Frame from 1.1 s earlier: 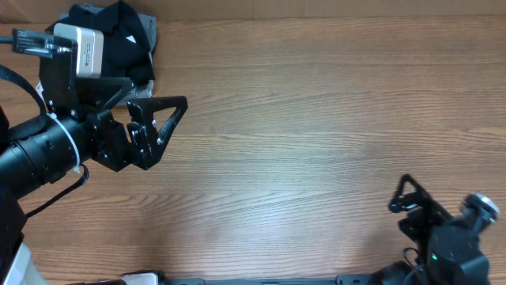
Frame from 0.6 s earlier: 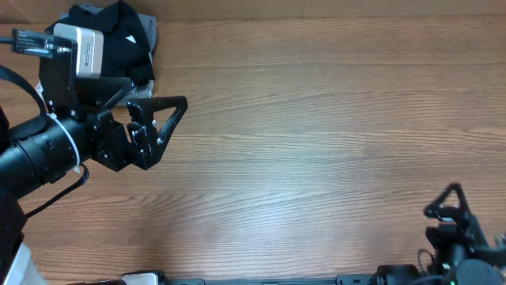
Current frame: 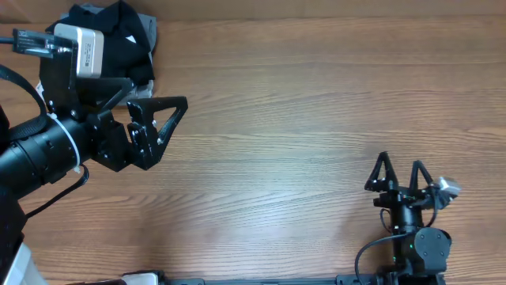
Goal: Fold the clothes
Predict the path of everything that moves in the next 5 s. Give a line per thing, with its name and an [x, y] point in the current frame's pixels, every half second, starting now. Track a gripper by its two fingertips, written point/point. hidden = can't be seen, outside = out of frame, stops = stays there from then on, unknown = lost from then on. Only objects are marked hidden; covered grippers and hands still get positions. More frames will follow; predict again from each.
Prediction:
robot's left gripper: [132, 85]/[181, 99] [132, 85]/[181, 99] [132, 85]/[181, 99] [132, 85]/[181, 99] [103, 95]/[162, 105] [100, 163]/[162, 179] [145, 162]/[191, 178] [152, 160]/[192, 169] [129, 166]/[169, 161] [127, 171]/[166, 164] [127, 171]/[166, 164]
robot's right gripper: [381, 156]/[414, 164] [368, 160]/[407, 162] stops

